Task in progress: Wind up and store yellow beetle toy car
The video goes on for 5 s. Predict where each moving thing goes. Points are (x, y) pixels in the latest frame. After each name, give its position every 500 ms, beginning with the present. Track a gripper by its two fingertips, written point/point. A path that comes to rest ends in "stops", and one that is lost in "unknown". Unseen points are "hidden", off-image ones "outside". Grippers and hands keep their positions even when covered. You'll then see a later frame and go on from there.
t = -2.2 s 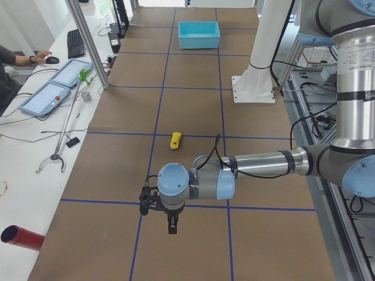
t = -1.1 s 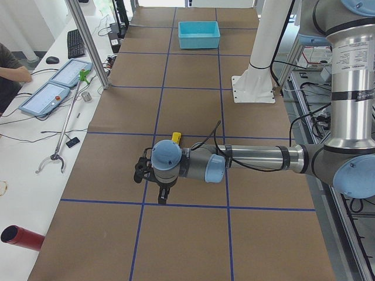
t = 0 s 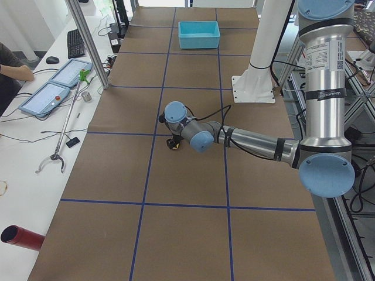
robot's left gripper: (175, 147)/(189, 136) (187, 134)/(202, 128) (185, 136)/(201, 136) (172, 139)/(188, 140) (165, 138)/(181, 139) (164, 137)/(180, 139) (167, 139)/(182, 140) (168, 138)/(183, 139) (169, 141)/(183, 141) (172, 141)/(182, 141) (173, 138)/(180, 138)

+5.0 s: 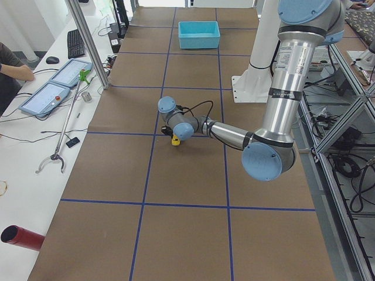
yellow beetle toy car: (176, 138) (176, 129) (176, 128) hidden hidden hidden hidden hidden hidden hidden hidden
robot's left gripper: (173, 138)/(180, 139) (173, 128)/(181, 129) (174, 126)/(181, 127) (175, 128)/(183, 130) (179, 131)/(187, 131) (180, 132)/(187, 133) (180, 134)/(187, 134) (180, 135)/(187, 135) (180, 135)/(187, 136) (179, 138)/(187, 138) (178, 140)/(185, 141)

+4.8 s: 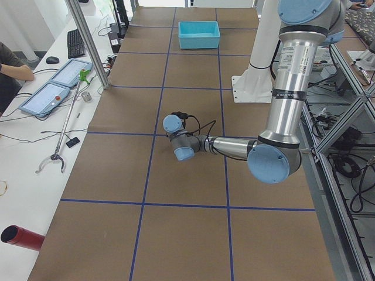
robot's left gripper: (178, 139)/(185, 140) (178, 142)/(186, 143) (178, 144)/(185, 145) (177, 147)/(185, 148) (176, 144)/(184, 145) (174, 139)/(182, 140) (176, 133)/(184, 134) (180, 133)/(188, 133) (183, 134)/(190, 134) stops

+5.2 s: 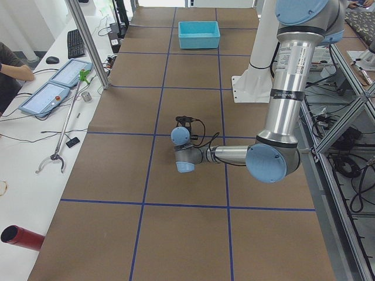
yellow beetle toy car: hidden hidden hidden hidden hidden hidden (190, 134) (191, 121) (192, 96) (194, 71) (194, 66)
robot's left gripper: (182, 137)/(190, 138) (183, 140)/(191, 141) (184, 142)/(191, 143) (184, 144)/(191, 145) (184, 146)/(192, 146) (184, 147)/(192, 147) (182, 149)/(194, 149) (181, 151)/(197, 151) (177, 151)/(192, 150) (167, 149)/(183, 144) (160, 165)/(174, 155)

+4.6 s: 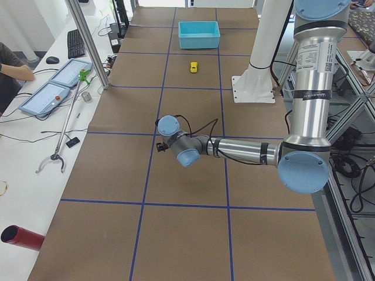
robot's left gripper: (165, 149)/(181, 144) (158, 169)/(173, 157) (153, 188)/(166, 173) (157, 189)/(164, 171) (160, 185)/(160, 165) (159, 185)/(159, 165) (160, 182)/(160, 163) (159, 181)/(160, 162) (159, 181)/(160, 162) (160, 182)/(160, 163) (162, 184)/(162, 164)
robot's right gripper: (191, 7)/(191, 2) (191, 7)/(191, 2) (191, 7)/(191, 2) (188, 5)/outside (182, 8)/(180, 2) (176, 14)/(172, 9) (174, 23)/(167, 18) (174, 31)/(166, 26) (180, 40)/(170, 36) (189, 48)/(179, 44) (197, 54)/(186, 52)

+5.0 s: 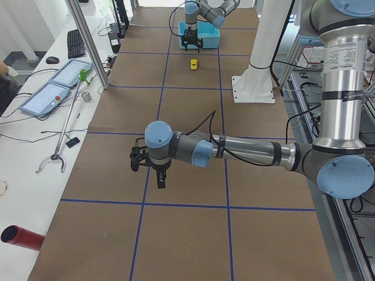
yellow beetle toy car: (194, 64) (194, 64) (194, 64) (193, 64) (192, 64) (190, 61) (191, 51) (192, 40) (194, 31) (196, 28) (197, 26)
robot's right gripper: (197, 54)/(186, 52) (197, 56)/(185, 55) (198, 59)/(186, 59) (196, 62)/(185, 62) (194, 64)/(186, 63) (192, 62)/(186, 62) (189, 54)/(183, 53) (193, 40)/(187, 40) (195, 30)/(189, 29) (198, 26)/(192, 26) (200, 27)/(194, 27)

